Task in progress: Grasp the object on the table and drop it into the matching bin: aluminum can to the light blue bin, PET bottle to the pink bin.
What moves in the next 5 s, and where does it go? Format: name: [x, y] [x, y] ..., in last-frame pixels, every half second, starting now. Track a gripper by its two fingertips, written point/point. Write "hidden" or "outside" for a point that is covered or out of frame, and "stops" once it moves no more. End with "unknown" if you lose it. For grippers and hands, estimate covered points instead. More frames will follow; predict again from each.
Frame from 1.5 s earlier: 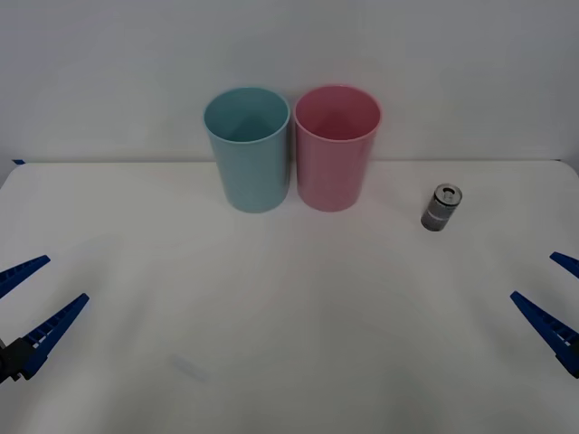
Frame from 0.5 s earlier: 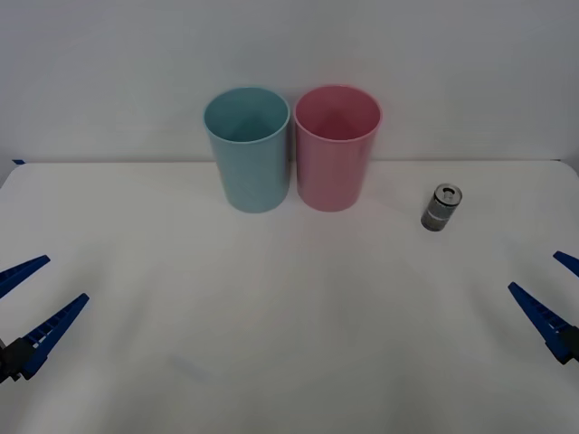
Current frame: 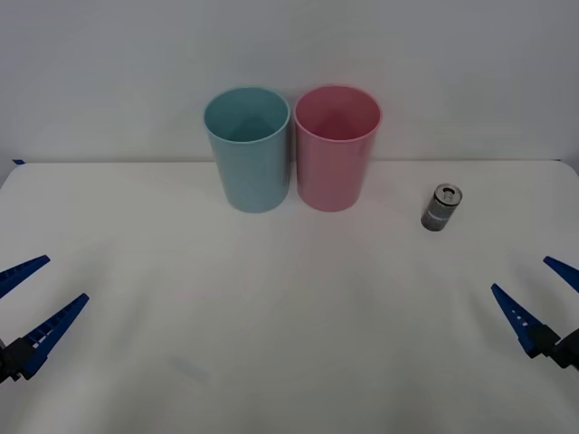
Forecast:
robot's right gripper: [501, 288]/[548, 262] [476, 278]/[524, 260] [453, 256]/[500, 244] [440, 241]/[485, 232] [427, 222]/[471, 216] [419, 209]/[463, 205] [417, 206]/[462, 202] [433, 204]/[444, 203] [432, 204]/[435, 203] [435, 205]/[437, 205] [432, 211]/[435, 211]

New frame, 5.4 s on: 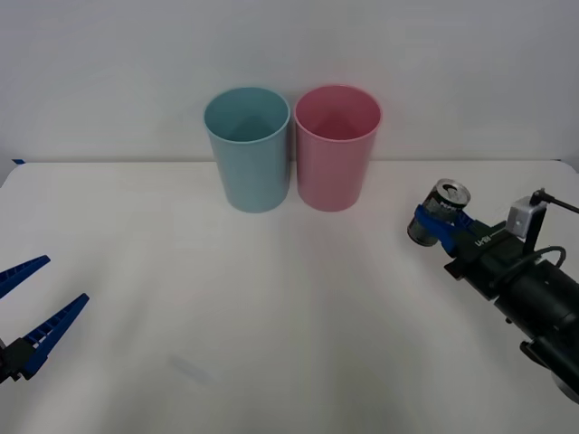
black aluminum soda can: [438, 212] [429, 188] [393, 155] [355, 121] [317, 91] [280, 73] [246, 58] [239, 59] hidden hidden hidden
robot's right gripper: [425, 205]/[427, 204] [414, 180]/[416, 179] [380, 146]/[383, 144] [342, 112]/[345, 110] [303, 85]/[305, 83] [261, 63]/[264, 61] [235, 55]/[238, 53] [226, 56]/[236, 52] [206, 64]/[255, 45] [222, 77]/[270, 55] [265, 120]/[307, 88]

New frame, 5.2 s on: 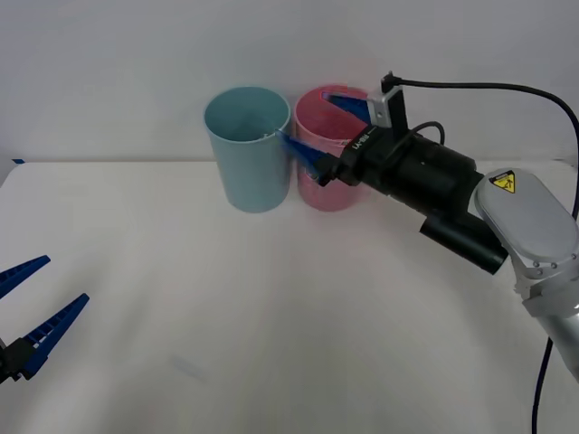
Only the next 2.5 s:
robot's right gripper: [288, 138]/[329, 103] [349, 184]/[383, 141] [403, 221]/[436, 178] [454, 255]/[486, 213] [489, 292]/[522, 250] [488, 300]/[520, 257]

